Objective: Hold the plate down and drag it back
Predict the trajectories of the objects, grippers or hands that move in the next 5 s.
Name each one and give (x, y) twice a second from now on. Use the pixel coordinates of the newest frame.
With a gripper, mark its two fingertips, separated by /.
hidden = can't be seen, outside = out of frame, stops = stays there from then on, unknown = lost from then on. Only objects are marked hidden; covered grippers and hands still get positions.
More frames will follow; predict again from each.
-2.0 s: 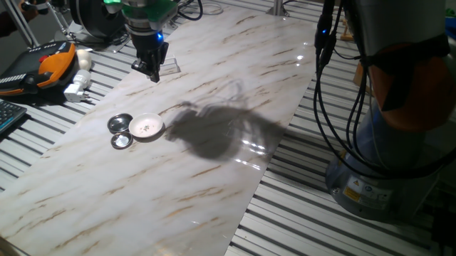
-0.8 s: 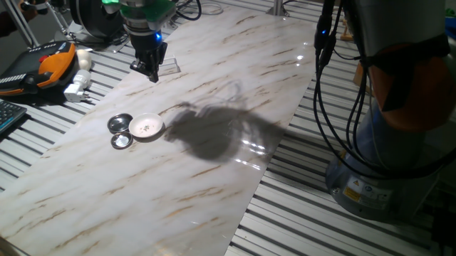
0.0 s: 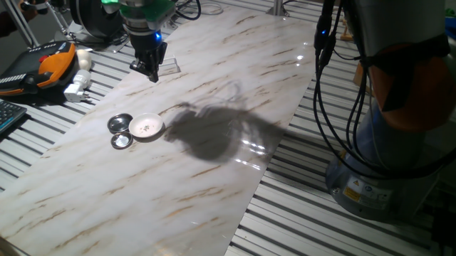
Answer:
gripper: (153, 79)/(153, 79) (153, 79)/(153, 79) (152, 79)/(152, 79) (149, 77)/(149, 77) (150, 76)/(150, 76) (152, 75)/(152, 75) (152, 69)/(152, 69) (152, 70)/(152, 70) (154, 69)/(154, 69) stops

